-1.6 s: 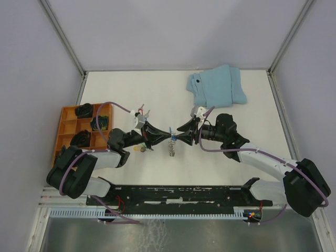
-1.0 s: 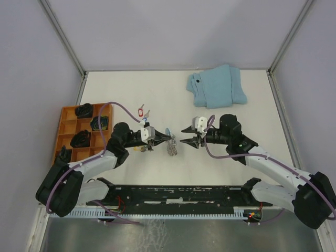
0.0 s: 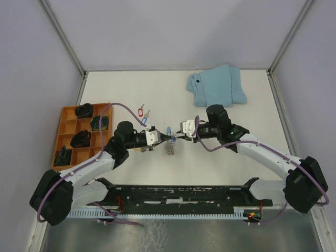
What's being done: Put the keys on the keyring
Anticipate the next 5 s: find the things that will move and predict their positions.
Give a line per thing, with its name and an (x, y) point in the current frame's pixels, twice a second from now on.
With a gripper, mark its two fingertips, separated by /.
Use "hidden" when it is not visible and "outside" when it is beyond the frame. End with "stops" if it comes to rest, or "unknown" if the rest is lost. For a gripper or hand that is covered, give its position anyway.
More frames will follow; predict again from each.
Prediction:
keyring with blue tag and metal rings: (171, 142) (171, 143) (171, 143) (175, 143) (178, 145) (179, 146) stops
robot's left gripper: (172, 138)/(172, 138) (172, 138)/(172, 138) (172, 138)/(172, 138) (172, 136)/(173, 137) (165, 125)/(167, 128) (148, 132)/(154, 132) (137, 145)/(142, 144) (139, 146)/(142, 146) (143, 146)/(143, 146) (147, 138)/(147, 138) (150, 131)/(150, 131)
robot's right gripper: (177, 137)/(177, 133) (174, 139)/(174, 136) (173, 139)/(173, 138) (175, 136)/(175, 136) (180, 137)/(180, 137) (181, 138)/(181, 138) (181, 139)/(181, 139) stops

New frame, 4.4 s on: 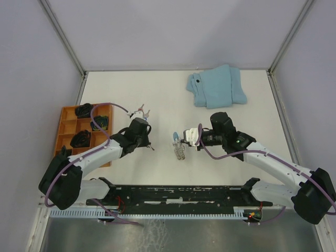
key with yellow tag: hidden hidden hidden hidden (156, 143) (156, 147) (157, 147) (157, 147) (159, 148) (162, 149) (163, 150)
robot's left gripper: (147, 139)/(147, 139) (149, 130)/(149, 130) (160, 143)/(162, 143) (159, 138)/(164, 137) (163, 137)/(166, 137) (154, 138)/(157, 138) (152, 137)/(156, 137) (156, 142)/(161, 143) (159, 144)/(163, 145) (160, 147)/(164, 149) (160, 144)/(164, 146)

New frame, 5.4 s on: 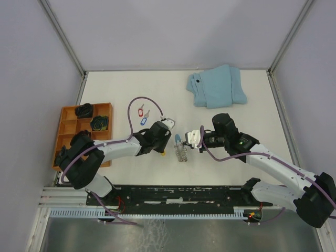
key with yellow tag: (162, 150) (161, 149) (161, 149) hidden hidden (170, 139) (174, 144) (174, 145) (170, 148) (166, 150) (164, 152)
robot's left gripper: (161, 145)/(164, 146) (162, 143)/(162, 143) (160, 144)/(160, 144) (161, 141)/(161, 141) (165, 133)/(165, 133) (171, 136)/(171, 136) (176, 143)/(176, 143) (177, 143)/(177, 143) (177, 142)/(177, 142) (170, 145)/(170, 145) (164, 151)/(164, 151)
robot's right gripper: (183, 143)/(183, 143) (183, 143)/(183, 143) (183, 143)/(183, 143) (183, 144)/(183, 144) (186, 144)/(186, 144) (187, 141)/(187, 141) (185, 138)/(185, 138) (183, 139)/(183, 139) (183, 140)/(183, 140) (189, 138)/(189, 138) (190, 139)/(190, 139)

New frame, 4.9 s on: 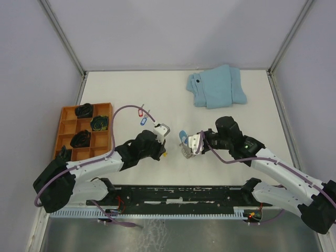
key with yellow tag: (164, 152) (164, 151) (163, 150) (162, 149) (162, 149) (163, 150) (163, 150) (163, 151) (163, 150) (163, 147) (163, 144)
robot's left gripper: (165, 150)/(165, 150) (164, 147)/(164, 147) (161, 144)/(163, 145) (161, 139)/(165, 140) (162, 143)/(165, 144) (164, 145)/(166, 146) (165, 146)/(166, 146) (166, 147)/(166, 147) (166, 147)/(166, 147) (166, 147)/(166, 147) (164, 142)/(164, 142)

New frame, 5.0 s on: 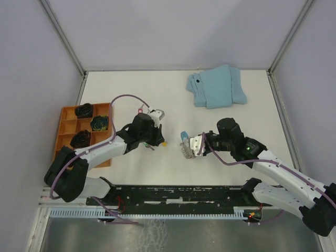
key with yellow tag: (163, 143) (166, 141) (172, 142) (178, 143) stops
robot's left gripper: (164, 140)/(164, 140) (167, 134)/(167, 134) (174, 134)/(174, 134) (178, 140)/(178, 140) (180, 141)/(180, 141) (181, 140)/(181, 140) stops
robot's right gripper: (191, 141)/(191, 141) (191, 142)/(191, 142) (189, 140)/(189, 140) (186, 138)/(186, 138) stops

